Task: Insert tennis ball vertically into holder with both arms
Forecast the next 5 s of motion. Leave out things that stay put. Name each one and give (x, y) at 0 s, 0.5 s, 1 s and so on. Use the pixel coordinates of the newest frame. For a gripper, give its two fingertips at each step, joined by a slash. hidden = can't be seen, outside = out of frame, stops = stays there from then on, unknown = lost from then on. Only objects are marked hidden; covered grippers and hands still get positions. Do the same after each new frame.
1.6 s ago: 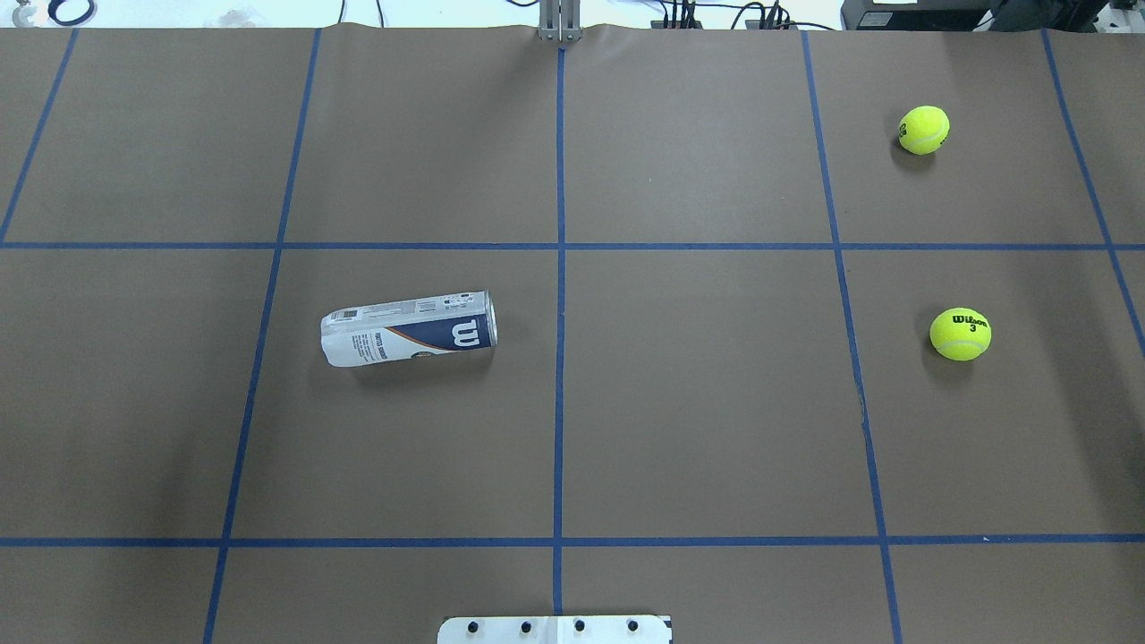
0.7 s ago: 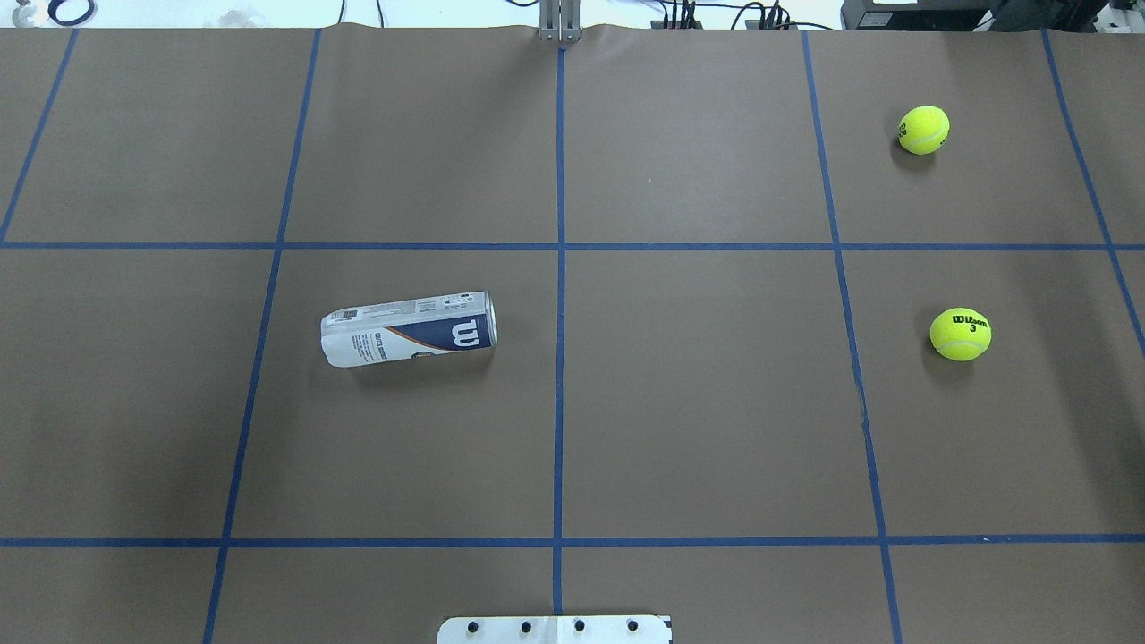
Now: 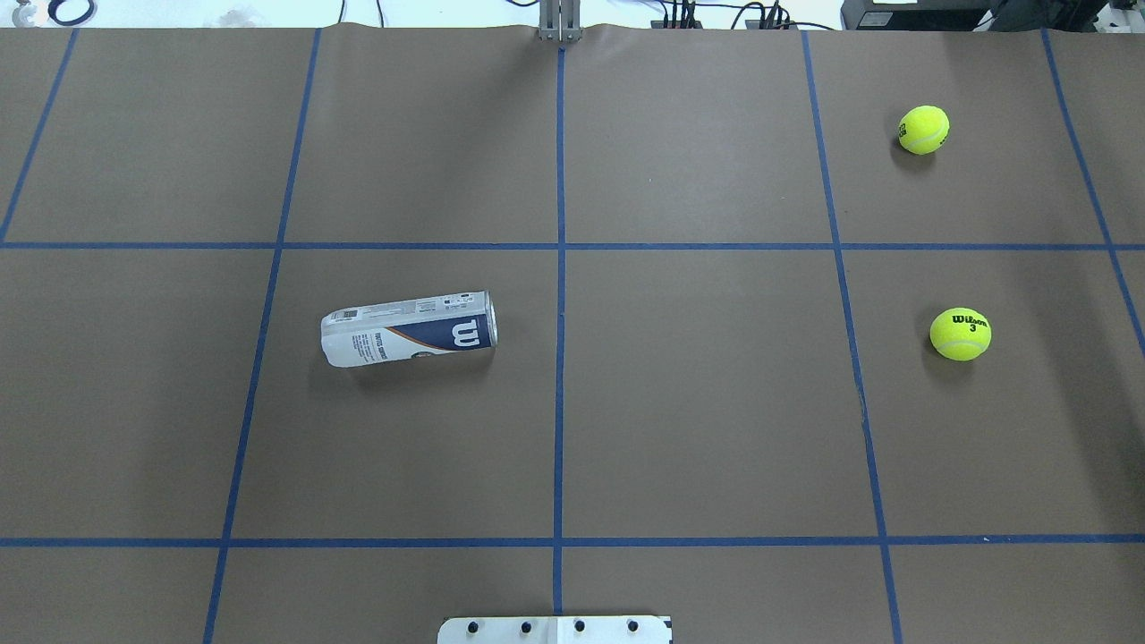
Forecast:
robot's left gripper: outside (175, 116)/(228, 154) (355, 160)/(400, 225) (469, 251)/(499, 319) (487, 263)/(509, 331) (472, 270)/(485, 338) (465, 275)/(474, 341) (467, 280)/(476, 345) (473, 286)/(482, 351) (485, 285)/(494, 349) (483, 285)/(491, 349)

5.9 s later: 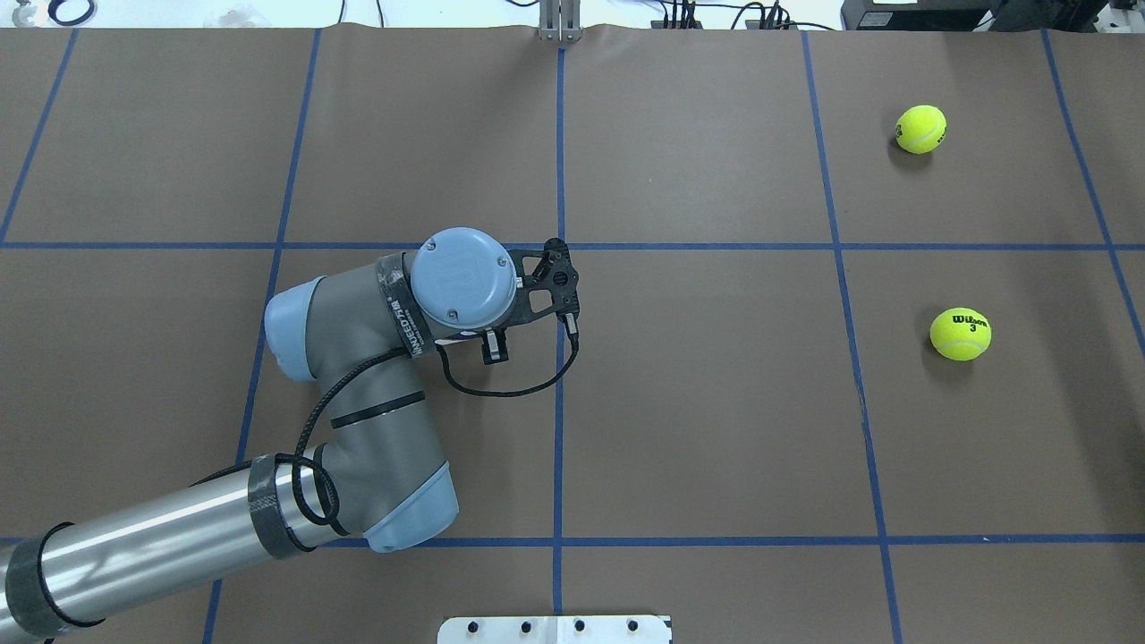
white and blue tennis ball can: (422, 317) (490, 281) (564, 193) (526, 150) (512, 185) (522, 223) (524, 227) (523, 232) (515, 238) stops
robot's left gripper: (484, 279)/(494, 331) (513, 199)/(548, 251) (546, 105)/(608, 139) (474, 78)/(538, 99) (466, 127)/(524, 148) (489, 174)/(544, 198) (490, 178)/(545, 202) (492, 178)/(546, 202) (491, 182)/(545, 206) (479, 165)/(548, 198) (490, 147)/(563, 182)

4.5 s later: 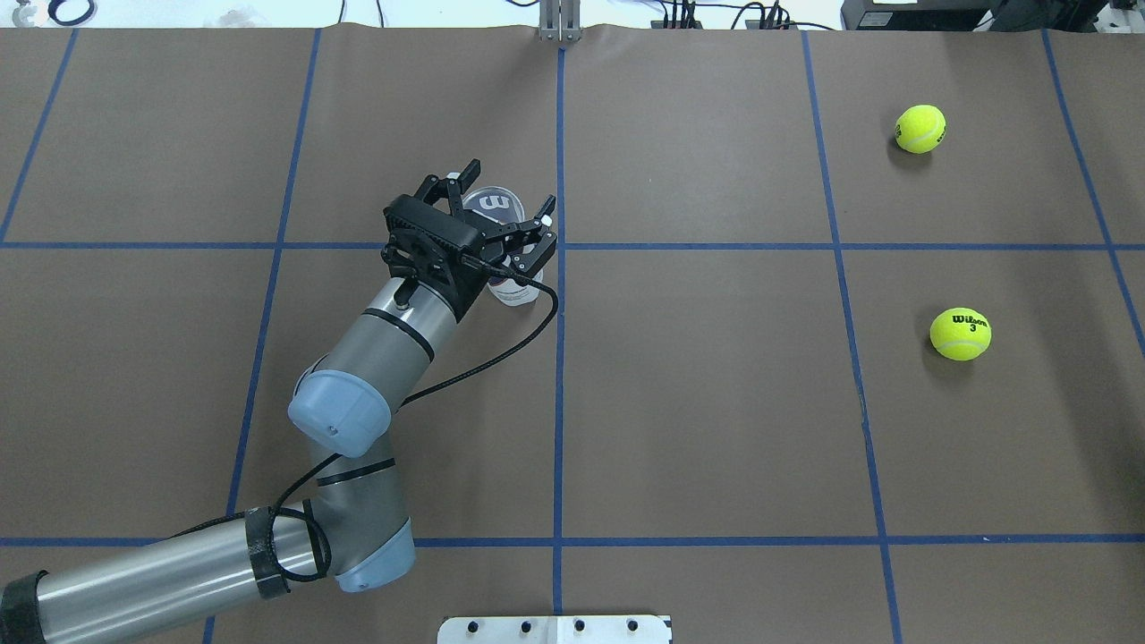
robot's left gripper: (480, 164)/(549, 197) (490, 146)/(564, 181) (455, 135)/(533, 174) (337, 200)/(408, 233) (335, 268)/(400, 295) (387, 282)/(450, 304) (406, 285)/(469, 306) stops
robot's right gripper: outside outside outside outside outside outside (1142, 230)/outside (1015, 253)/(1081, 262) (955, 280)/(1019, 284) (944, 298)/(1007, 300) (932, 318)/(995, 319)

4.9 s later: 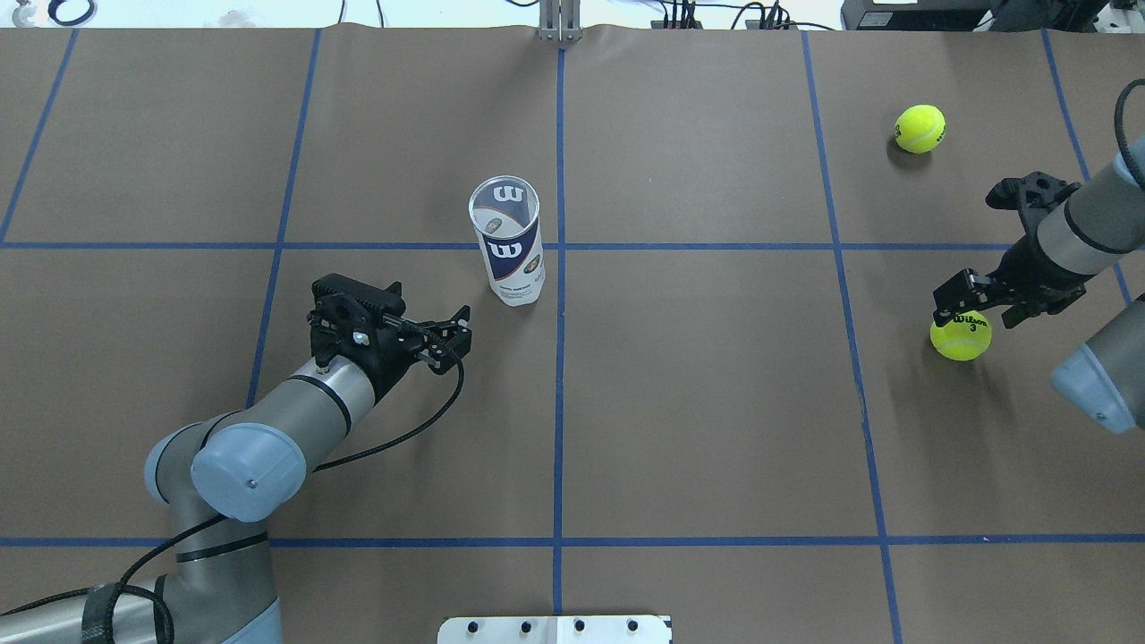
yellow tennis ball: (961, 334) (961, 334) (958, 324) (943, 289) (881, 232) (848, 208) (821, 191) (808, 184) (794, 178) (764, 164) (715, 145)
robot's left gripper: (401, 288)/(464, 310) (398, 289)/(461, 311) (402, 288)/(465, 310) (425, 297)/(488, 319) (451, 296)/(513, 317) (482, 282)/(544, 307) (475, 268)/(537, 293) (476, 257)/(538, 281) (490, 239)/(552, 263) (483, 232)/(546, 255) (479, 235)/(540, 258)
robot's right gripper: (934, 316)/(997, 316) (928, 332)/(988, 331) (929, 327)/(973, 326) (915, 288)/(959, 289) (850, 230)/(897, 234) (814, 203)/(863, 209) (789, 187)/(838, 194) (775, 180)/(824, 187) (767, 177)/(817, 184) (742, 162)/(793, 170) (684, 139)/(737, 152)

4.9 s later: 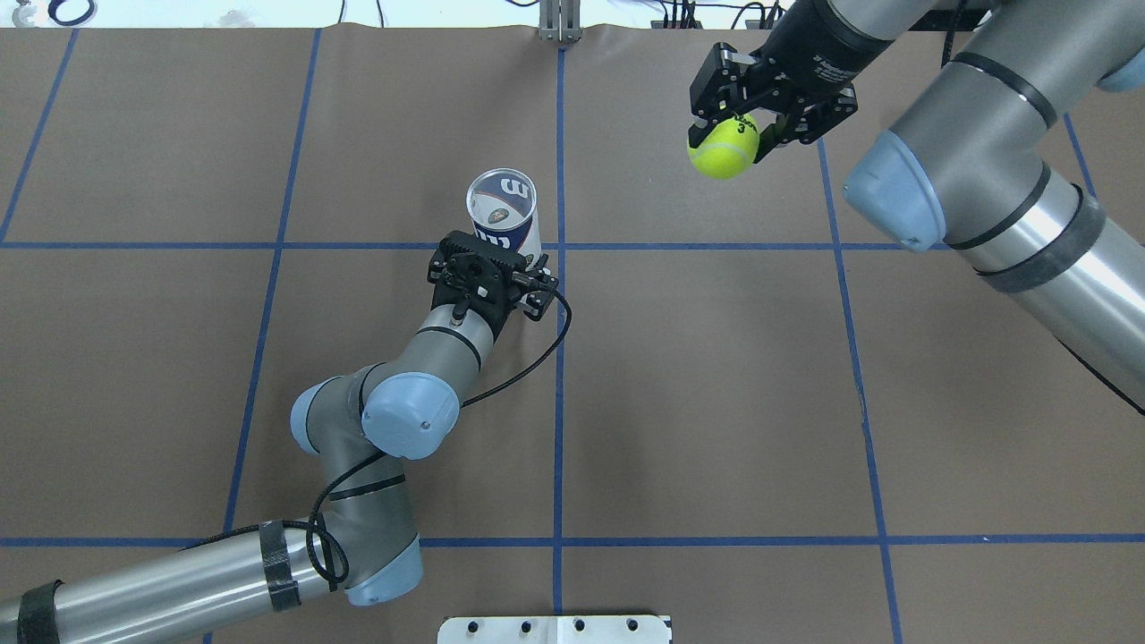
yellow tennis ball: (723, 147) (654, 128) (590, 114) (538, 135) (523, 158) (524, 181) (524, 203) (526, 224) stops
robot's left gripper: (479, 235)/(540, 258) (485, 236)/(541, 257) (498, 233)/(549, 252) stops
robot's right gripper: (693, 143)/(746, 155) (623, 123)/(680, 138) (553, 109)/(613, 123) (498, 132)/(559, 144) (478, 159)/(538, 169) (481, 166)/(541, 176) (477, 160)/(552, 173) (490, 126)/(574, 142) (644, 69)/(720, 74) (851, 57)/(918, 40) (921, 83)/(978, 57)

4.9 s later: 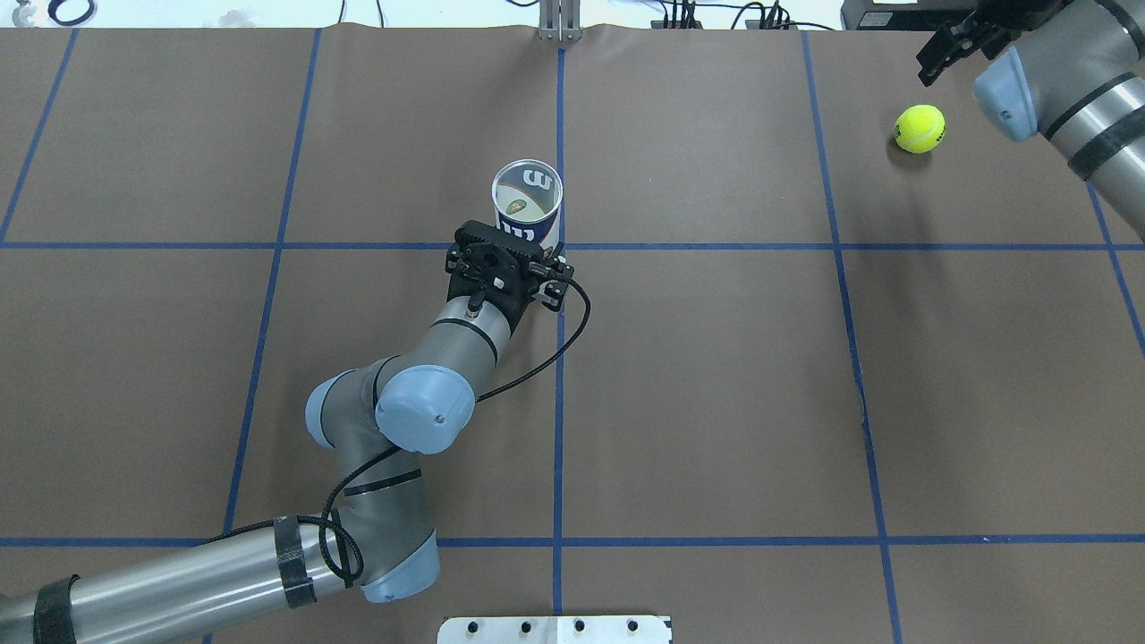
yellow tennis ball: (921, 129) (921, 129) (921, 129) (921, 129) (920, 128) (903, 95) (822, 37) (648, 32) (544, 73) (522, 122) (520, 154)
robot's right gripper: (919, 78)/(976, 53) (915, 116)/(968, 87) (902, 138)/(952, 108) (893, 138)/(942, 107) (894, 134)/(931, 111) (890, 97)/(925, 78) (810, 34)/(850, 27) (594, 10)/(647, 19) (502, 63)/(560, 75) (486, 115)/(545, 125) (492, 145)/(549, 153)

